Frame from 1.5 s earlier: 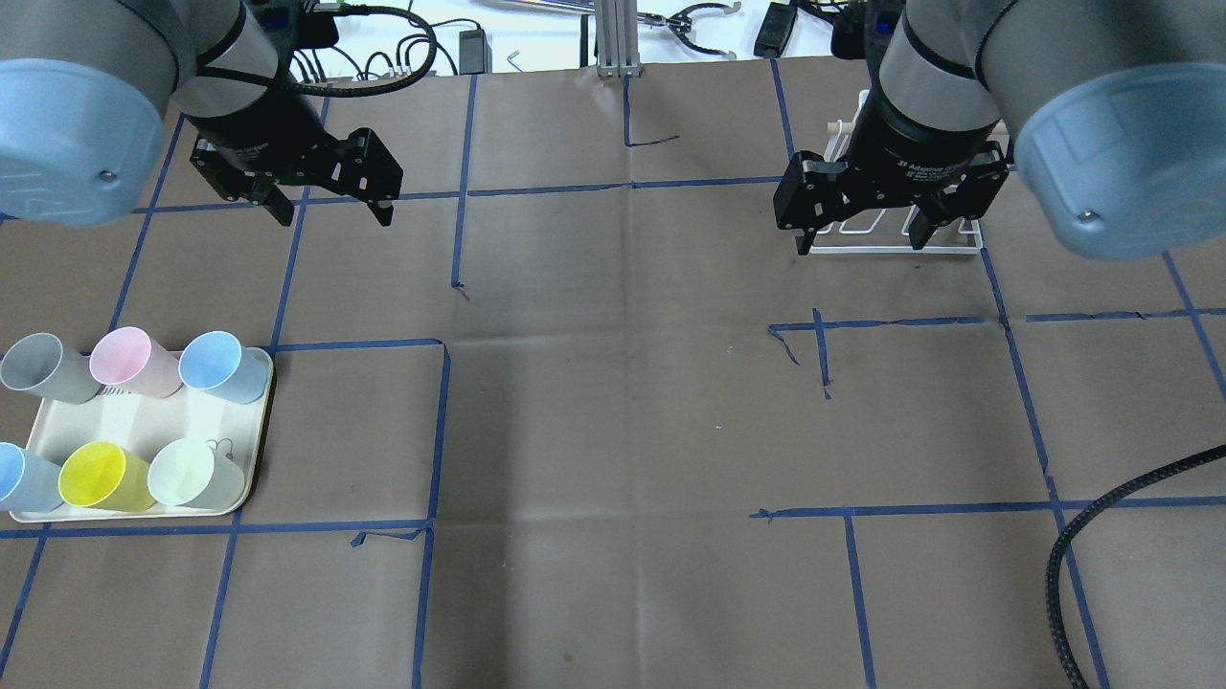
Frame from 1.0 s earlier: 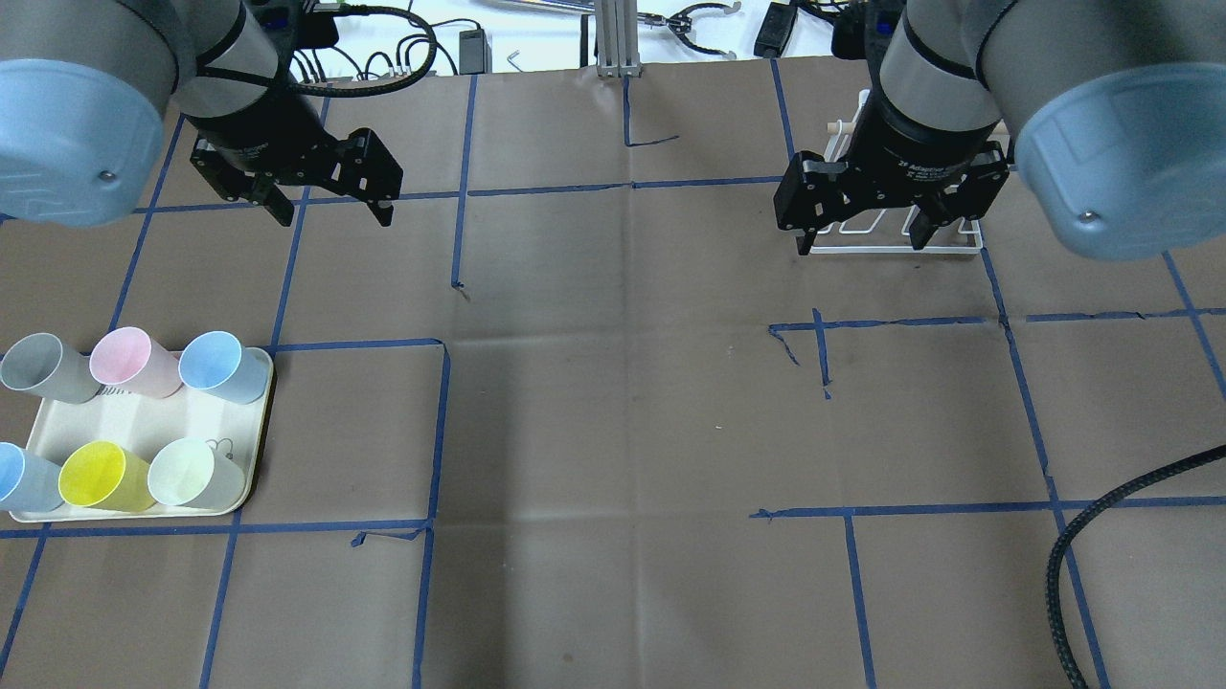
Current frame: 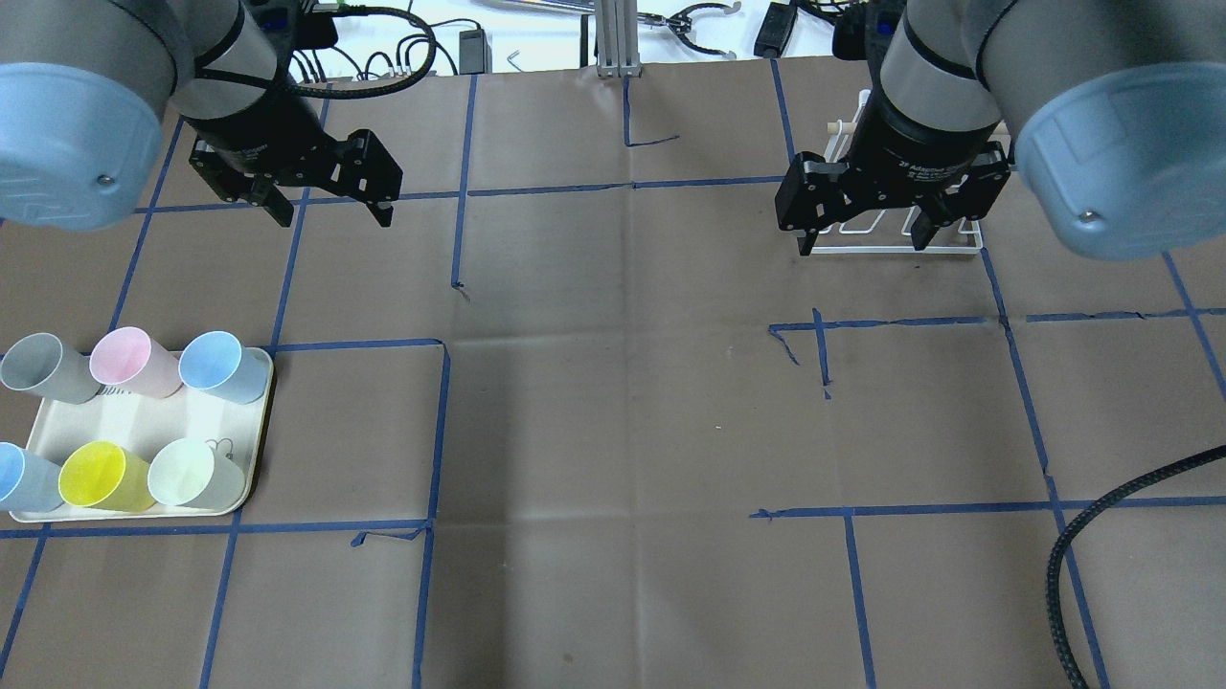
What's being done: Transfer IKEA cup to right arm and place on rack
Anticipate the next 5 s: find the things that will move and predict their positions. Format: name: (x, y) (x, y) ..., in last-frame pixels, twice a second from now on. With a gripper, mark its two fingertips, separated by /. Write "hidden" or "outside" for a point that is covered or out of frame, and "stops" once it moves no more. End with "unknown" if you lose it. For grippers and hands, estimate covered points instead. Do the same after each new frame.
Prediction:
light blue cup: (226, 367) (226, 367) (226, 367) (226, 367) (226, 367) (226, 367) (226, 367) (226, 367) (212, 367) (159, 320) (155, 253)
robot's left gripper: (294, 220)/(384, 219) (268, 219)/(357, 222) (143, 253)/(229, 253) (106, 270)/(190, 269) (160, 309)/(235, 310) (200, 345)/(270, 346) (214, 361)/(281, 361) (213, 362)/(271, 362) (224, 361)/(244, 361) (185, 313)/(187, 313) (175, 238)/(177, 238)
robot's right gripper: (806, 248)/(909, 244) (805, 249)/(908, 244) (805, 249)/(908, 244) (805, 249)/(908, 245) (794, 244)/(896, 244) (763, 203)/(855, 235) (748, 184)/(820, 249) (730, 201)/(785, 273) (694, 227)/(742, 293) (679, 228)/(726, 292) (680, 227)/(726, 291)

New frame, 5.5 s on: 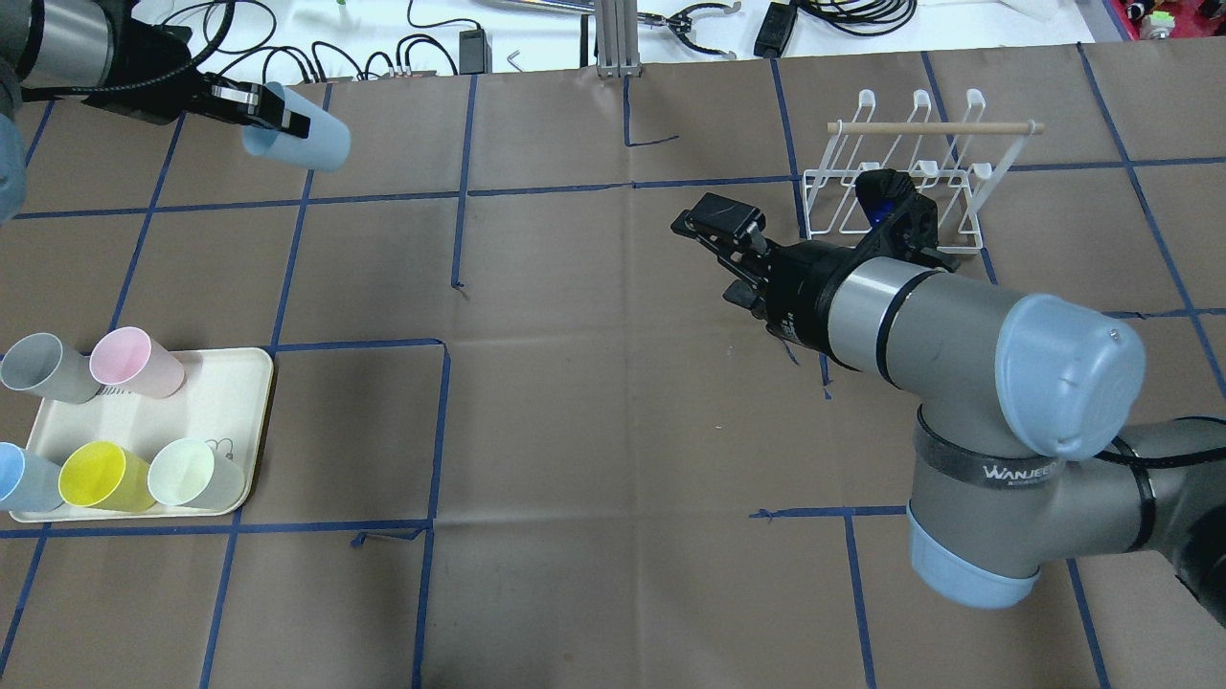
light blue cup: (299, 130) (412, 106) (488, 129) (555, 171) (582, 196) (588, 209) stops
robot's left gripper: (305, 131)/(307, 131) (417, 107)/(418, 108) (490, 149)/(491, 150) (558, 196)/(559, 198) (582, 223)/(583, 224) (588, 236)/(589, 238) stops
robot's right gripper: (681, 222)/(727, 286) (680, 223)/(726, 287) (686, 208)/(713, 285) (680, 176)/(693, 256) (647, 158)/(653, 236) (639, 165)/(645, 242) (629, 172)/(633, 248) (622, 162)/(625, 239) (608, 164)/(612, 239) (602, 169)/(607, 237) (598, 176)/(601, 231)

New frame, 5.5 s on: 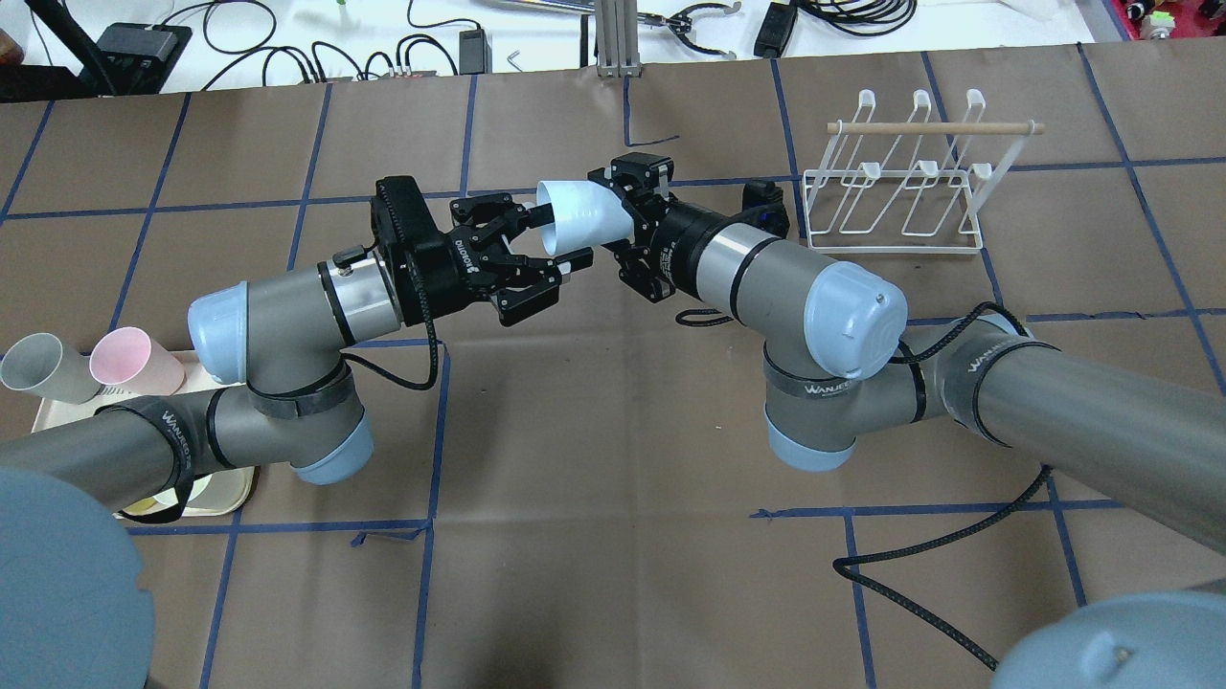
light blue cup: (584, 214) (583, 205) (604, 169) (681, 124) (742, 98) (799, 78) (856, 58) (876, 58) (873, 79) (867, 101) (854, 124)
robot's left gripper: (569, 212)/(591, 248) (524, 190)/(564, 247) (451, 163)/(494, 213) (393, 128)/(447, 150) (368, 138)/(433, 142) (329, 171)/(405, 166) (266, 235)/(357, 226) (203, 286)/(298, 284) (100, 371)/(189, 371) (98, 414)/(179, 416) (156, 450)/(231, 452)
robot's right gripper: (596, 177)/(600, 232) (593, 171)/(597, 226) (614, 131)/(618, 187) (690, 74)/(705, 123) (739, 53)/(776, 81) (814, 49)/(864, 55) (861, 19)/(915, 14) (860, 19)/(911, 14) (852, 53)/(902, 49) (850, 68)/(899, 64) (844, 68)/(913, 64)

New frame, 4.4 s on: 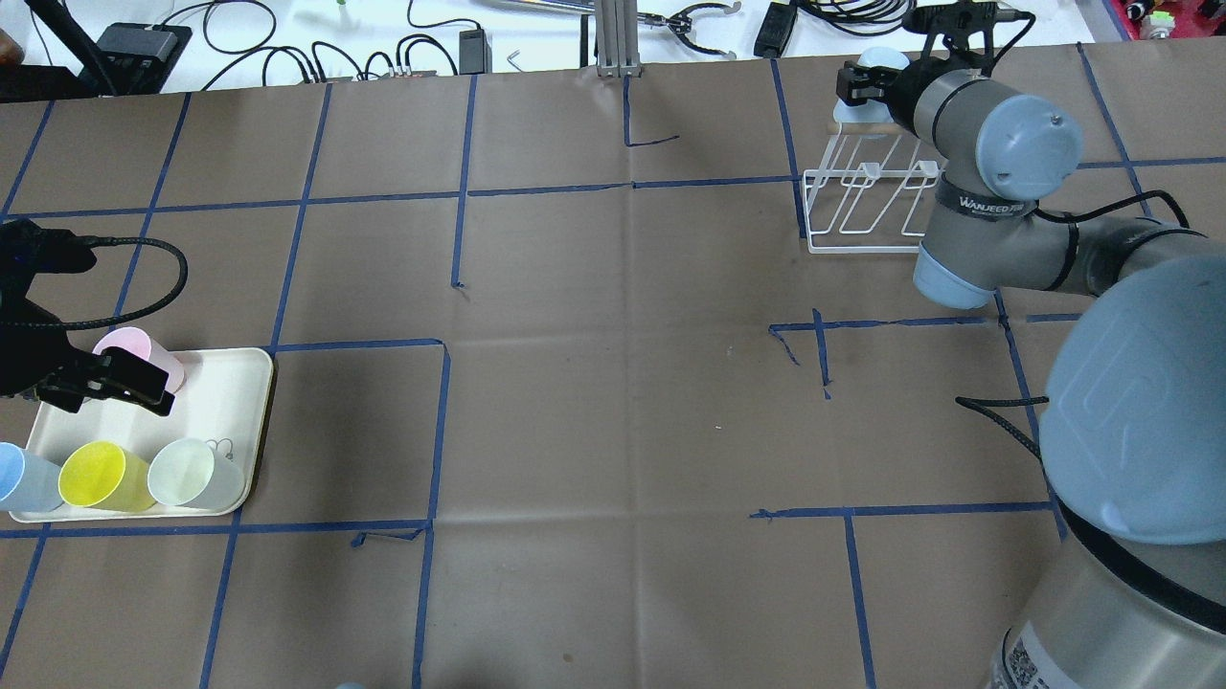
light blue cup: (872, 92) (854, 124) (854, 124) (854, 124) (854, 124) (854, 124) hidden (854, 124) stops
white cup: (195, 475) (195, 475) (195, 475) (194, 473) (180, 452) (164, 428) (107, 315) (172, 195) (270, 68) (385, 44) (481, 108)
robot's left gripper: (86, 406)/(170, 408) (144, 442)/(220, 444) (178, 466)/(249, 467) (177, 486)/(245, 488) (195, 489)/(219, 490) (189, 431)/(191, 431) (124, 314)/(126, 314) (170, 203)/(172, 203) (272, 70)/(274, 70) (389, 64)/(390, 64) (481, 141)/(482, 143)
robot's right gripper: (850, 68)/(899, 65) (844, 68)/(912, 64) (847, 57)/(917, 52) (843, 16)/(917, 11) outside (734, 31)/(808, 55) (696, 51)/(763, 91) (703, 64)/(749, 127) (702, 84)/(718, 165) (708, 82)/(697, 170) (688, 96)/(671, 184)

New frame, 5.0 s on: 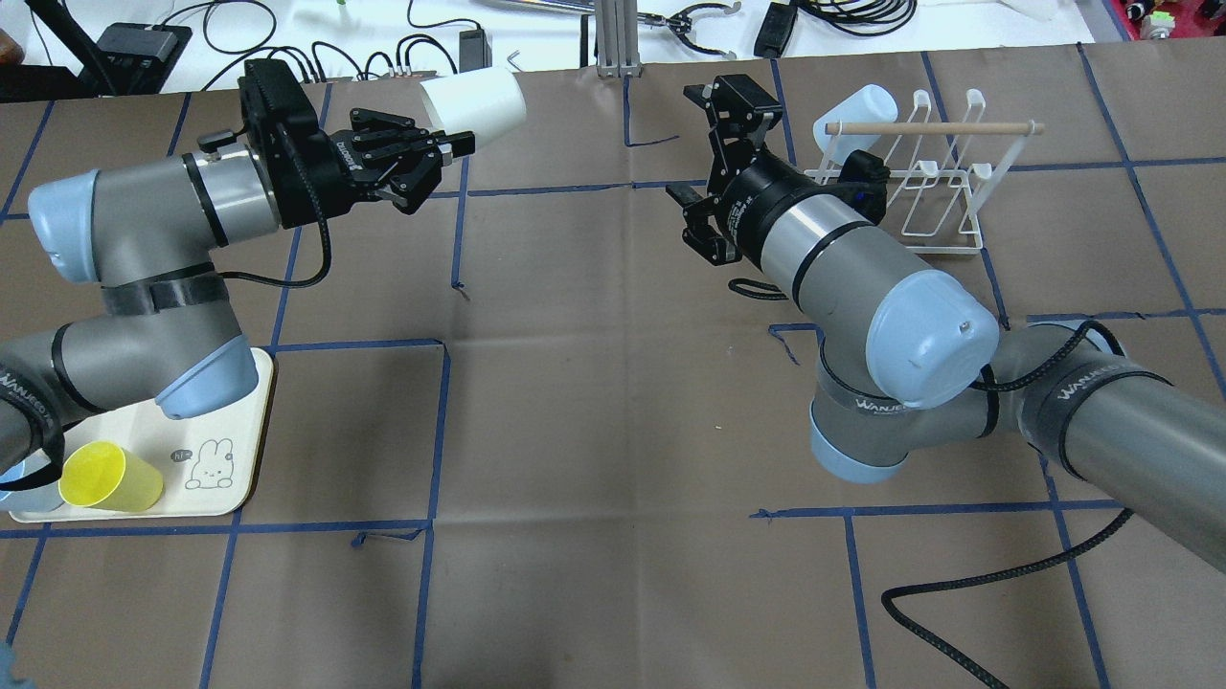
white cup: (475, 105) (542, 139) (554, 155) stops
robot's left gripper: (474, 137)/(475, 138) (540, 175)/(541, 177) (550, 193)/(551, 195) (550, 193)/(551, 195) (550, 193)/(550, 194) (549, 191)/(550, 192) (549, 190)/(550, 192) (549, 190)/(550, 192) (547, 186)/(549, 189) (532, 169)/(553, 204) (447, 139)/(487, 195)
robot's right gripper: (693, 93)/(675, 181) (645, 115)/(642, 201) (622, 127)/(625, 210) (589, 133)/(596, 213) (568, 127)/(578, 206) (563, 116)/(573, 195) (560, 119)/(569, 196) (553, 123)/(563, 193) (548, 124)/(556, 184) stops

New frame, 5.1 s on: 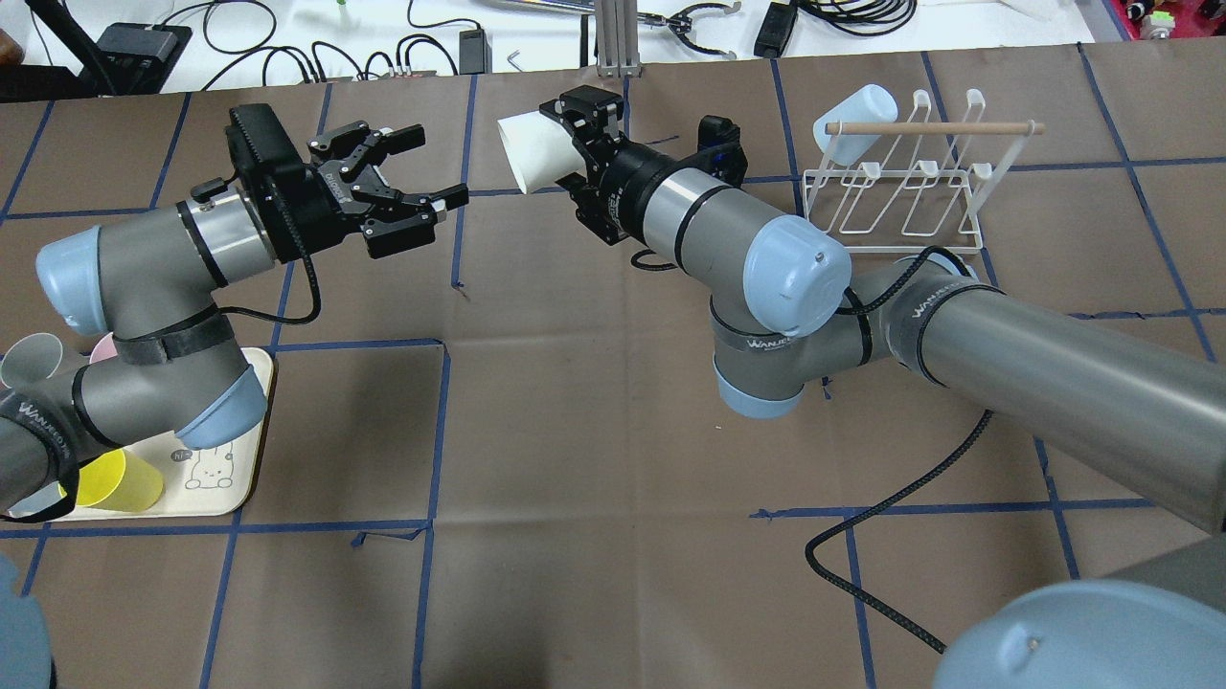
white cup: (548, 145) (636, 82) (734, 52) (838, 37) (949, 25) (978, 36) (989, 53) (981, 70) (974, 81) (969, 112) (967, 124)
robot's left gripper: (425, 135)/(466, 188) (365, 115)/(415, 149) (339, 93)/(400, 97) (336, 148)/(412, 143) (302, 191)/(393, 186) (291, 217)/(383, 216) (291, 210)/(383, 210) (289, 209)/(382, 208) (283, 211)/(376, 210) (283, 214)/(375, 212) (285, 225)/(378, 222)
robot's right gripper: (550, 108)/(558, 167) (636, 45)/(642, 105) (727, 15)/(756, 55) (824, 8)/(872, 18) outside (970, 15)/(1023, 10) (962, 46)/(1013, 42) (955, 62)/(1005, 59) (948, 73)/(997, 70) (947, 69)/(1013, 67) (956, 48)/(1024, 44)

